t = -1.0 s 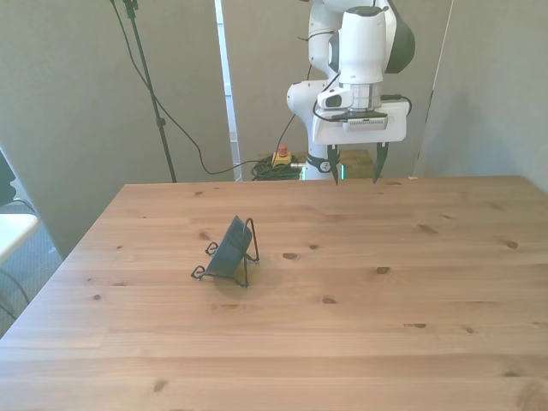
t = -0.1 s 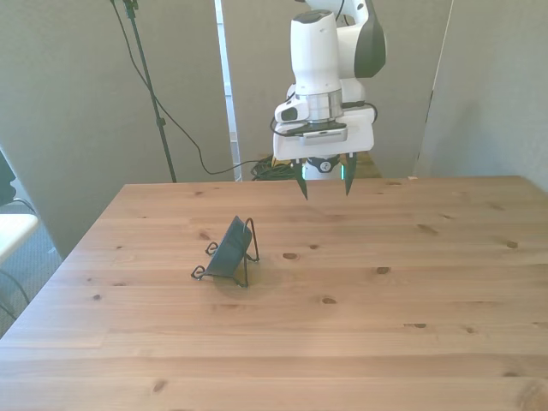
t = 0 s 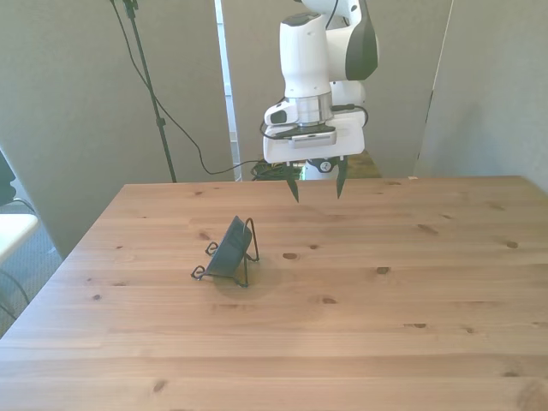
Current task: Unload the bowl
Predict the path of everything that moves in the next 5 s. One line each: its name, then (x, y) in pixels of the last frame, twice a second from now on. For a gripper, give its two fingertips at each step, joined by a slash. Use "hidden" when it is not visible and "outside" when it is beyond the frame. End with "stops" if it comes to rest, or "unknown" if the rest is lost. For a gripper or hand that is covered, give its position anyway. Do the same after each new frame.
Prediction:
blue bowl: (230, 248) (230, 248) (230, 248) (230, 248) (230, 248) (230, 248) (229, 246) (225, 244) (223, 235) (237, 213) (278, 197)
gripper: (301, 198)/(337, 194) (267, 200)/(304, 196) (230, 195)/(268, 191) (223, 216)/(262, 212) (235, 226)/(274, 216) (238, 231)/(277, 220) (245, 234)/(272, 226) (247, 229)/(258, 225) (248, 220)/(248, 220) (249, 188)/(249, 188) (328, 174)/(328, 174)

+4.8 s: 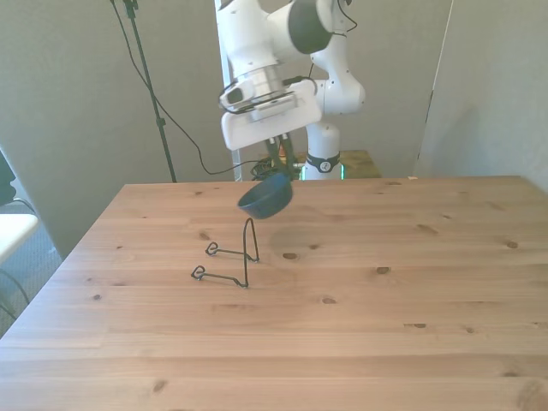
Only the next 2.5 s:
blue bowl: (266, 196) (295, 199) (318, 203) (315, 209) stops
gripper: (288, 179)/(288, 179) (341, 179)/(341, 179) (339, 191)/(339, 191) (336, 197)/(336, 197) (328, 202)/(341, 200) (317, 197)/(342, 193)

